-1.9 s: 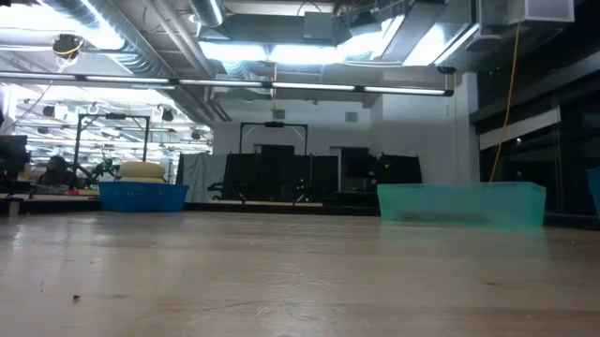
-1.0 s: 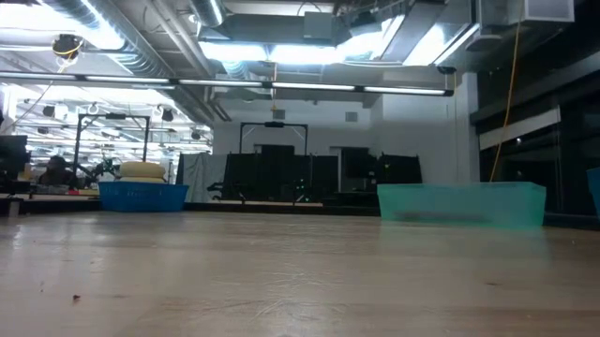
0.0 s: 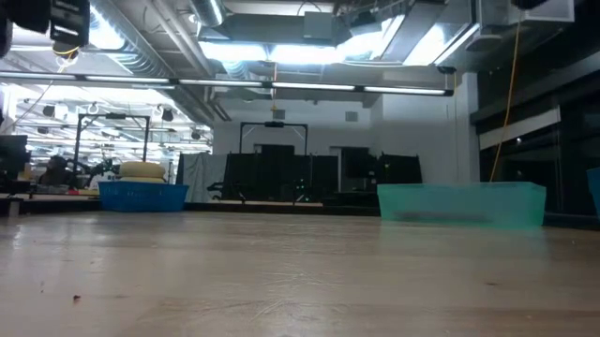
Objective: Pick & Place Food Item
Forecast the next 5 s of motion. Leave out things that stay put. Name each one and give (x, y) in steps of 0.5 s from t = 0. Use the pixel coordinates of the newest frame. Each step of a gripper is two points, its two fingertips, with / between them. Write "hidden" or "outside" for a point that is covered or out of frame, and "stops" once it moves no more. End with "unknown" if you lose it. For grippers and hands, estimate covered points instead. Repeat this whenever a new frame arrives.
robot's left gripper: outside (63, 13)/outside (62, 13)/outside (48, 6)/outside outside outside outside outside outside (49, 5)/outside (120, 50)/(83, 32)
robot's right gripper: outside outside outside outside outside outside outside outside outside (493, 76)/(477, 85) (465, 96)/(461, 102)

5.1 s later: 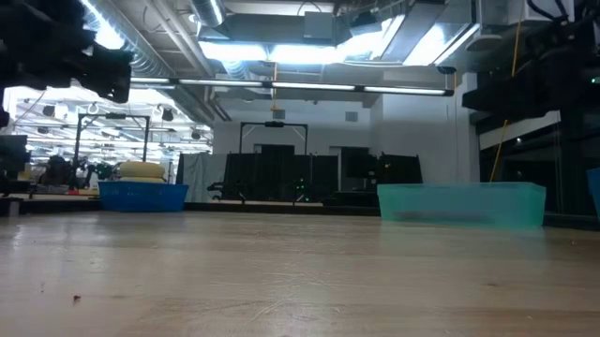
robot's left gripper: (129, 56)/(96, 39) (155, 82)/(137, 72) stops

